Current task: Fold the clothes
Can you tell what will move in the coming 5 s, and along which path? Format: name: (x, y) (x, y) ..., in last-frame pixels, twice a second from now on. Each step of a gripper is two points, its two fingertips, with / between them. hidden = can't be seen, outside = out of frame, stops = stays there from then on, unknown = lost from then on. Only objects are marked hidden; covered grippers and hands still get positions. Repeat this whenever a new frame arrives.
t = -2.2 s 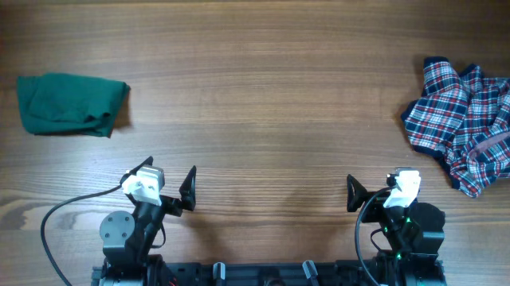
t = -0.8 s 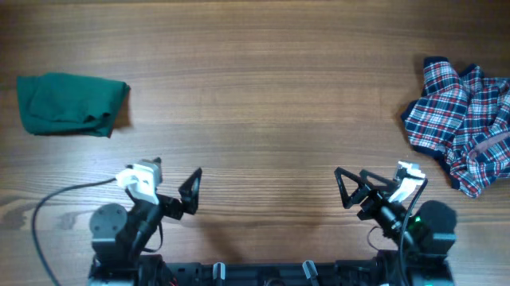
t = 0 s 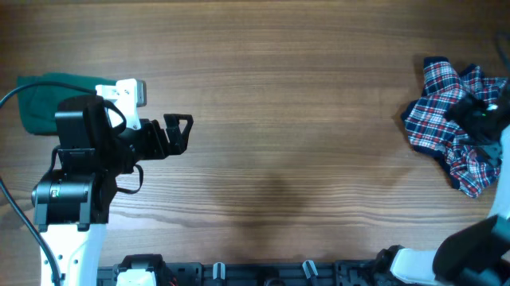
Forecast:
plaid sleeveless dress: (464, 123) (464, 123) (464, 123) (461, 120) (456, 116) (370, 134) (334, 147) (331, 145) (328, 144) (320, 117) (317, 101)
robot's left gripper: (152, 122)/(191, 119) (152, 122)/(191, 119) (151, 118)/(190, 116) (151, 118)/(190, 115) (150, 114)/(190, 112) (151, 115)/(190, 113) (151, 115)/(190, 113) (193, 134)/(225, 130) (200, 127)/(219, 126) (196, 127)/(222, 126) (199, 123)/(213, 122)
robot's right gripper: (452, 118)/(484, 150) (467, 144)/(480, 159) (460, 101)/(466, 107) (401, 118)/(430, 139) (425, 95)/(426, 96) (243, 66)/(244, 66) (262, 87)/(300, 84) (308, 164)/(345, 163) (362, 123)/(362, 123) (311, 57)/(313, 58) (325, 63)/(352, 68)

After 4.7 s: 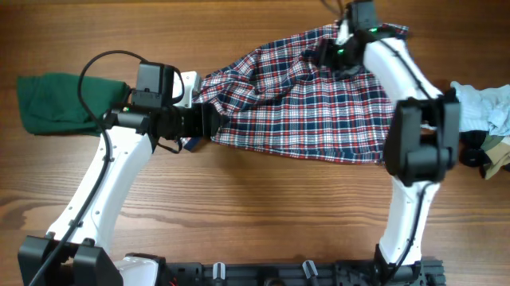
plaid sleeveless dress: (317, 101) (317, 101) (312, 99) (303, 96) (296, 95) (292, 96) (280, 100) (280, 100) (280, 100) (278, 101) (277, 102)
robot's left gripper: (196, 122)/(222, 121) (187, 134)/(218, 132) (176, 127)/(176, 127) (125, 67)/(143, 65) (155, 98)/(180, 96) (186, 108)/(186, 108) (167, 93)/(183, 95) (153, 127)/(177, 121) (168, 128)/(183, 115) (187, 125)/(187, 125) (173, 112)/(173, 111)
robot's right gripper: (312, 60)/(332, 67) (320, 76)/(350, 79) (319, 72)/(349, 75) (321, 90)/(356, 93) (334, 134)/(366, 143) (333, 133)/(367, 142) (337, 131)/(373, 141) (335, 147)/(370, 157) (335, 145)/(370, 155) (335, 144)/(370, 154) (310, 152)/(341, 150)

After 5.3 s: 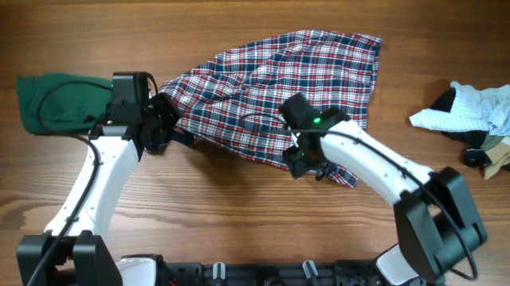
plaid sleeveless dress: (277, 102) (272, 101) (267, 100) (264, 118) (263, 162) (269, 149) (275, 127) (275, 127) (271, 125) (264, 121) (260, 121)
robot's left gripper: (172, 112)/(172, 111) (171, 112)/(171, 111) (170, 111)/(172, 110) (131, 60)/(131, 60) (134, 140)/(135, 140) (175, 61)/(176, 61) (137, 77)/(165, 69) (203, 82)/(226, 84) (215, 88)/(216, 88) (121, 61)/(125, 59) (161, 74)/(164, 73)
robot's right gripper: (295, 169)/(320, 157) (320, 175)/(357, 166) (340, 172)/(343, 172) (382, 114)/(382, 114) (431, 141)/(432, 141) (367, 77)/(369, 78) (358, 78)/(386, 83) (318, 114)/(319, 114) (319, 134)/(319, 134) (322, 136)/(322, 136) (324, 140)/(324, 140)

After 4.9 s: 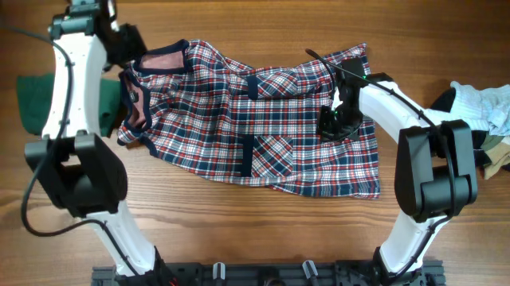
plaid sleeveless dress: (260, 120) (262, 124) (265, 128) (269, 124) (269, 125) (269, 126) (269, 126) (267, 126) (268, 129) stops
robot's left gripper: (119, 62)/(143, 52) (195, 143)/(195, 143) (205, 172)/(205, 172) (214, 129)/(220, 130) (222, 72)/(225, 72) (202, 60)/(205, 60) (230, 82)/(236, 82) (190, 65)/(196, 64) (196, 74)/(204, 73) (225, 71)/(225, 71) (179, 64)/(199, 59)
robot's right gripper: (323, 139)/(323, 139) (345, 83)/(347, 84) (349, 66)/(349, 66) (378, 54)/(397, 61) (346, 174)/(346, 174) (350, 192)/(350, 192) (345, 161)/(346, 161) (355, 191)/(355, 191) (357, 150)/(357, 150) (346, 154)/(346, 154) (336, 126)/(348, 129)

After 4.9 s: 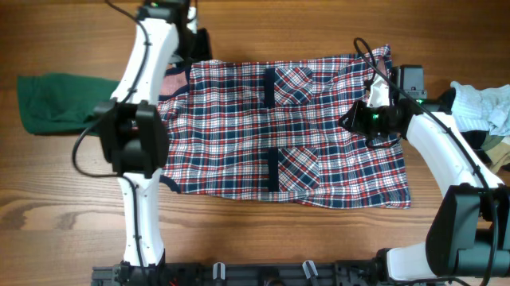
robot's left gripper: (193, 62)/(211, 58) (117, 77)/(144, 68) (112, 176)/(149, 158) (131, 188)/(171, 167) (144, 174)/(182, 155) (182, 167)/(216, 159) (185, 215)/(217, 195) (185, 185)/(195, 174) (184, 180)/(188, 176) (183, 190)/(183, 190) (176, 144)/(177, 144)
robot's right gripper: (339, 122)/(346, 125) (346, 141)/(369, 150) (348, 124)/(373, 136) (346, 124)/(370, 138) (346, 126)/(370, 141) (344, 167)/(371, 183) (339, 188)/(366, 205) (339, 186)/(365, 204) (334, 198)/(354, 218) (352, 210)/(352, 210) (359, 156)/(359, 156)

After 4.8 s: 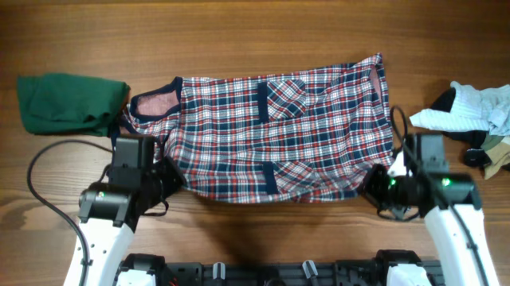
plaid sleeveless dress: (261, 136) (264, 118) (266, 110) (266, 110) (264, 110) (261, 110) stops
robot's left gripper: (177, 177)/(177, 177) (182, 90)/(184, 89) (158, 80)/(183, 70) (182, 149)/(190, 146) (146, 133)/(153, 129) (114, 95)/(126, 87) (172, 110)/(172, 110) (114, 103)/(114, 102) (196, 115)/(196, 115) (185, 113)/(185, 113) (199, 109)/(217, 107)
robot's right gripper: (359, 189)/(359, 190) (357, 98)/(357, 98) (352, 91)/(376, 103) (332, 119)/(332, 119) (340, 123)/(340, 124) (340, 123)/(340, 123) (340, 123)/(340, 123) (340, 123)/(340, 123) (339, 63)/(343, 65) (371, 91)/(371, 91) (376, 93)/(401, 106)

